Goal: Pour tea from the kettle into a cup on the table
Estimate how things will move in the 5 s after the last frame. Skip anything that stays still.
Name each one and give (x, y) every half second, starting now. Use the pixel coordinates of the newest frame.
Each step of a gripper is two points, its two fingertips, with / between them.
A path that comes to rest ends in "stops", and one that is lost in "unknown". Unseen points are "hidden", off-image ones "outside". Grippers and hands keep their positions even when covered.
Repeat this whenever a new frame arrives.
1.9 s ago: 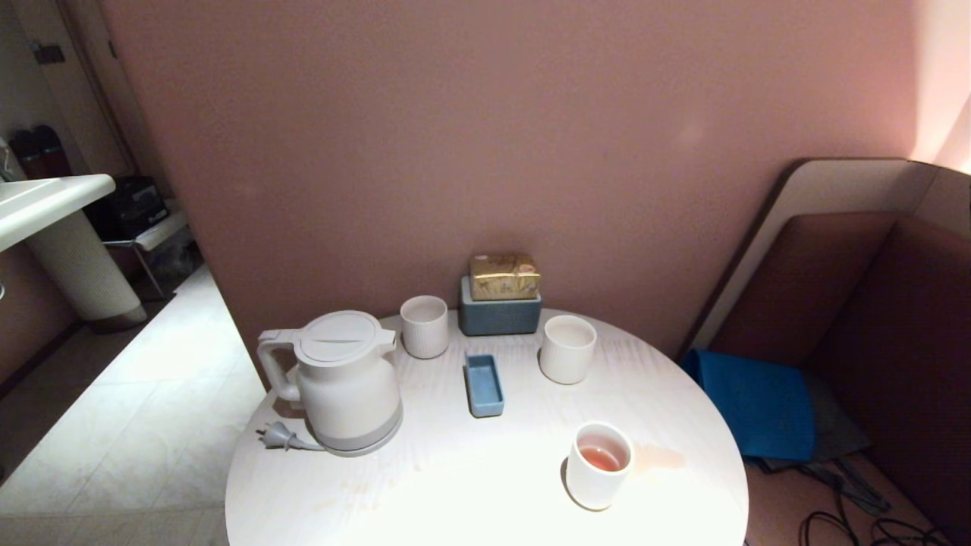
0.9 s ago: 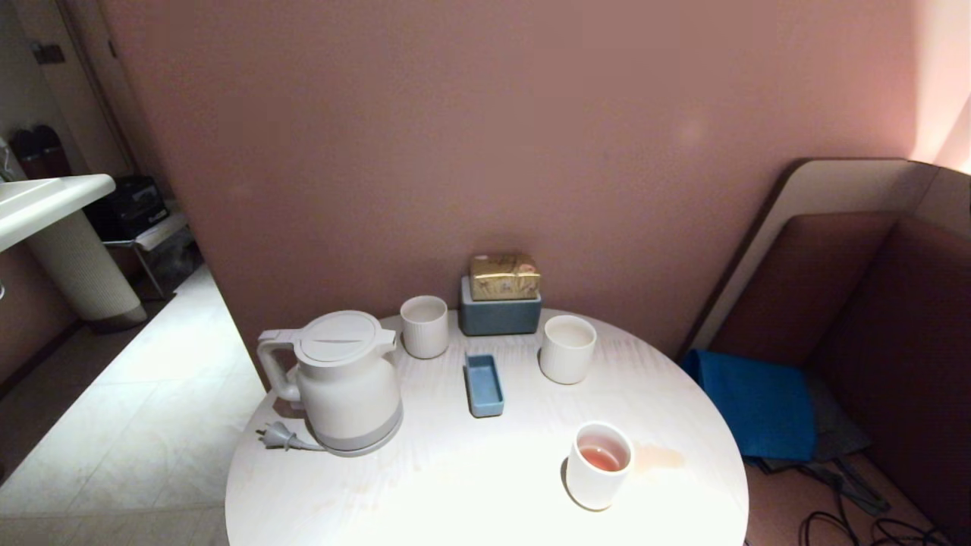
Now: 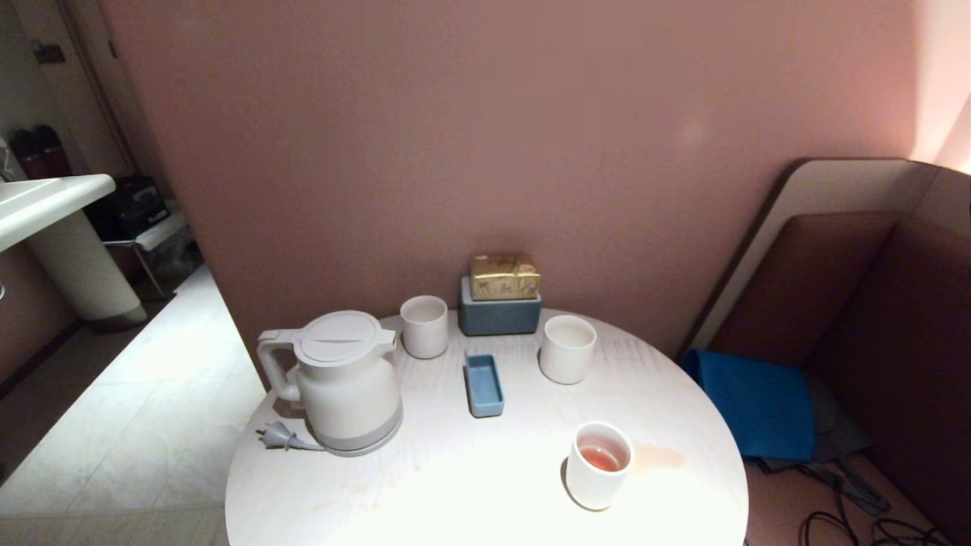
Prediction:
robot's left gripper: outside (171, 336)/(175, 336) (253, 390)/(255, 390) (264, 386)/(267, 386) (230, 380)/(269, 382) (224, 372)/(284, 375) (231, 359)/(295, 362) (231, 345)/(296, 347) (236, 348)/(299, 349) (238, 351)/(301, 350) (235, 341)/(299, 338)

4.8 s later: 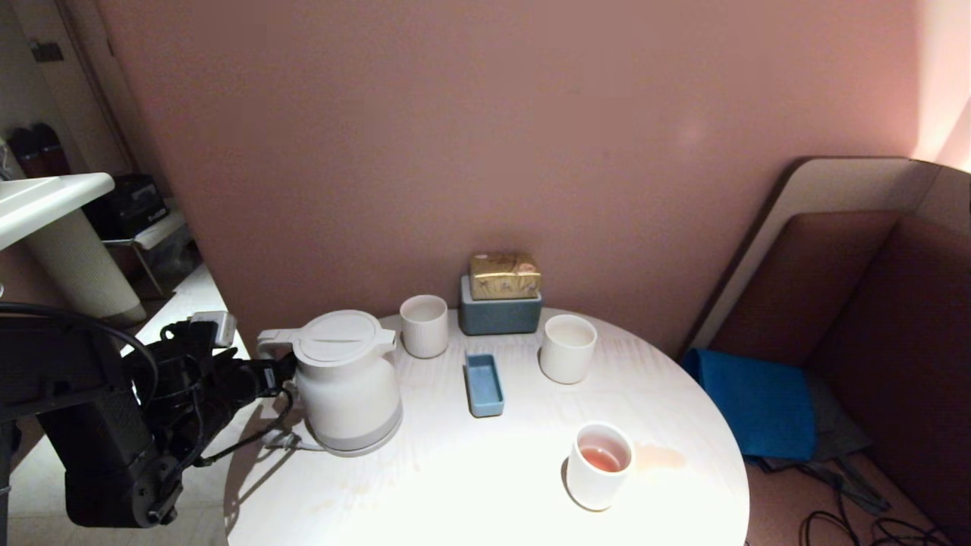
white electric kettle: (344, 381) (344, 381) (337, 377) (335, 376) (328, 359) (350, 345) (383, 333) (417, 321) (445, 316) (472, 313) (490, 302)
robot's left gripper: (235, 345)/(299, 343) (239, 335)/(293, 333) (259, 335)/(273, 335) (260, 335)/(272, 334) (251, 309)/(263, 308) (254, 286)/(267, 286) (296, 253)/(310, 254) (344, 239)/(358, 242) (390, 252)/(404, 256) (405, 245)/(418, 249) (433, 216)/(446, 219)

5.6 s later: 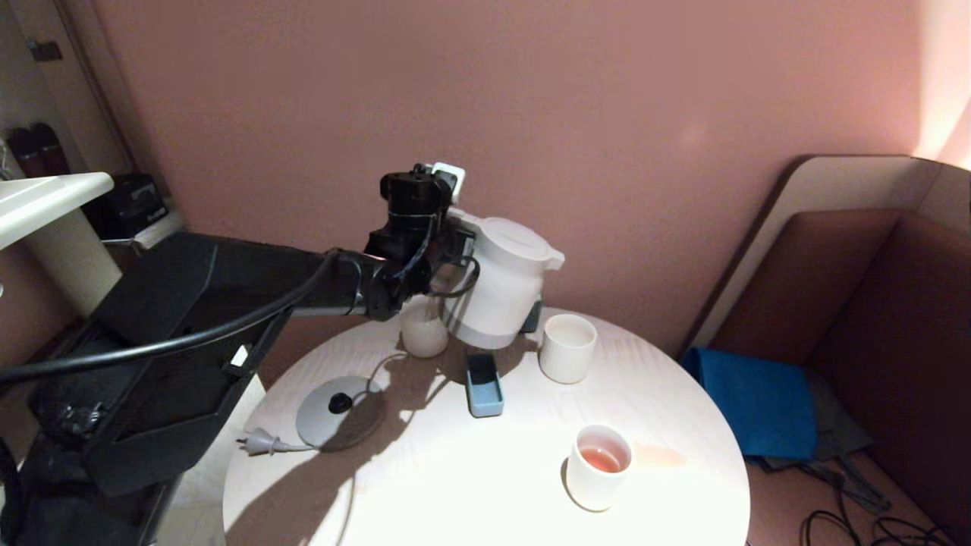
white electric kettle: (499, 282) (485, 290) (484, 294) (485, 294) (485, 288) (480, 279) (462, 299) (445, 320) (430, 335) (422, 335) (420, 331)
robot's left gripper: (443, 209)/(454, 213) (443, 219)/(454, 223) (445, 216)/(456, 221) (449, 214)/(460, 219) (447, 211)/(458, 216) (425, 213)/(436, 215) (391, 240)/(403, 241) (368, 256)/(380, 256) (358, 264)/(370, 264) stops
robot's right gripper: outside outside outside outside outside outside outside outside outside outside (805, 261)/(807, 260)

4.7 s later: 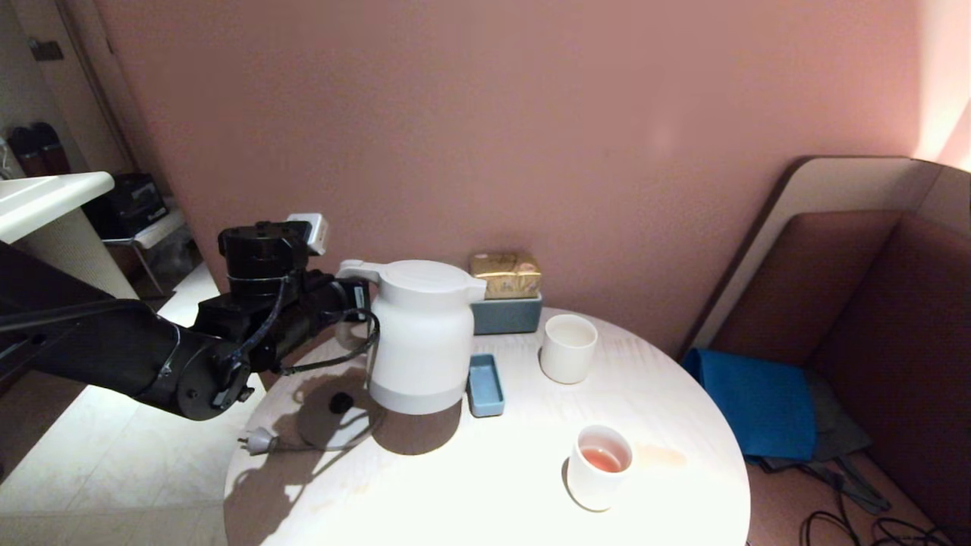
white electric kettle: (419, 335) (421, 328) (428, 313) (429, 317) (430, 320) (431, 323) stops
white cup: (567, 349) (567, 349) (567, 349) (567, 349) (567, 349) (567, 349) (567, 349) (567, 349) (561, 350) (552, 351) (546, 352)
robot's left gripper: (356, 268)/(368, 269) (359, 259)/(371, 259) (363, 247)/(375, 246) (364, 251)/(376, 251) (366, 254)/(377, 254) (366, 257)/(378, 257) (367, 258)/(379, 258) stops
robot's right gripper: outside (752, 265)/(754, 265) (687, 302)/(688, 301) (658, 319)/(660, 318) (622, 328)/(623, 328) (609, 328)/(610, 328) (606, 321)/(608, 320) (603, 321)/(604, 320) (589, 323)/(590, 322) (582, 326)/(583, 325) (575, 329)/(576, 329)

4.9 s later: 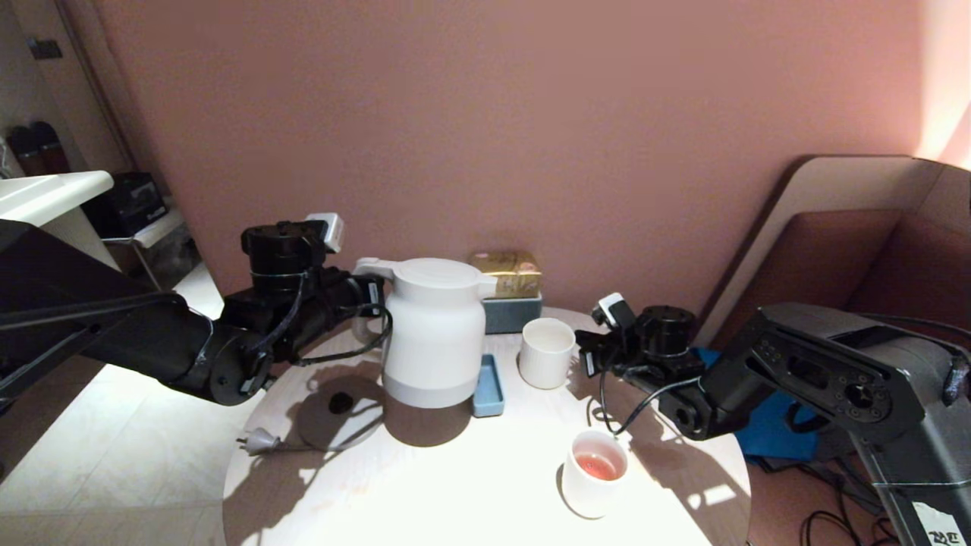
white electric kettle: (432, 331) (432, 331) (432, 333) (435, 334) (438, 332) (443, 331) (443, 329) (443, 326) (443, 318) (441, 301) (443, 281)
robot's left gripper: (369, 265)/(381, 265) (370, 266)/(381, 266) (370, 268)/(382, 268) (372, 270)/(383, 270) (374, 266)/(385, 266) (379, 263)/(391, 263) (379, 261)/(390, 261) (377, 258)/(389, 258) (376, 251)/(388, 252) (389, 238)/(400, 240) (386, 208)/(398, 210)
robot's right gripper: (576, 329)/(577, 328) (578, 326)/(580, 326) (603, 317)/(604, 317) (647, 289)/(648, 289) (823, 271)/(825, 270) outside outside outside outside outside outside

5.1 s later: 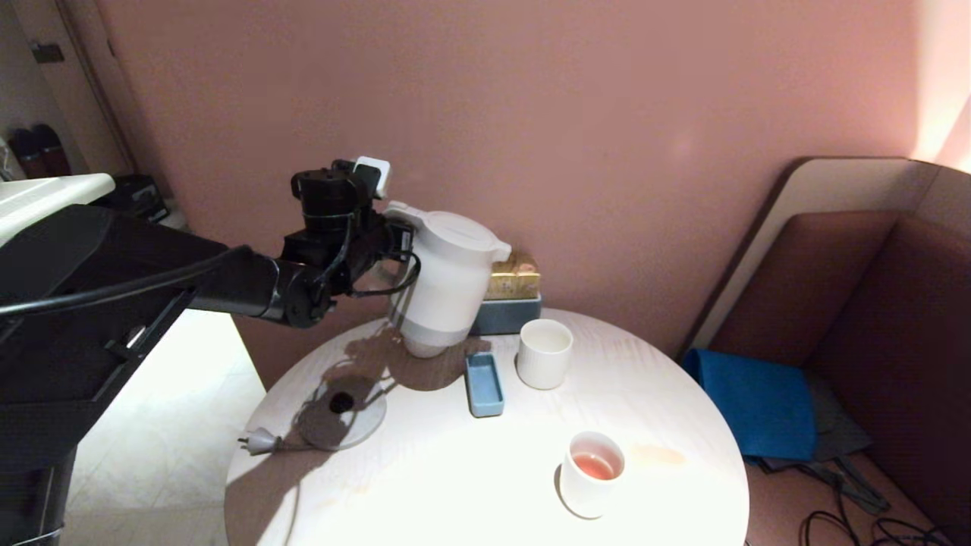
white electric kettle: (445, 278) (453, 279) (474, 282) (486, 285) (484, 290) (480, 288) (481, 290) (477, 290) (487, 297) stops
robot's left gripper: (386, 204)/(397, 206) (400, 205)/(412, 208) (426, 207)/(437, 211) (443, 209)/(454, 213) (445, 210)/(456, 215) (445, 207)/(455, 213) (452, 205)/(462, 211) (456, 205)/(465, 212) (466, 211)/(475, 219) stops

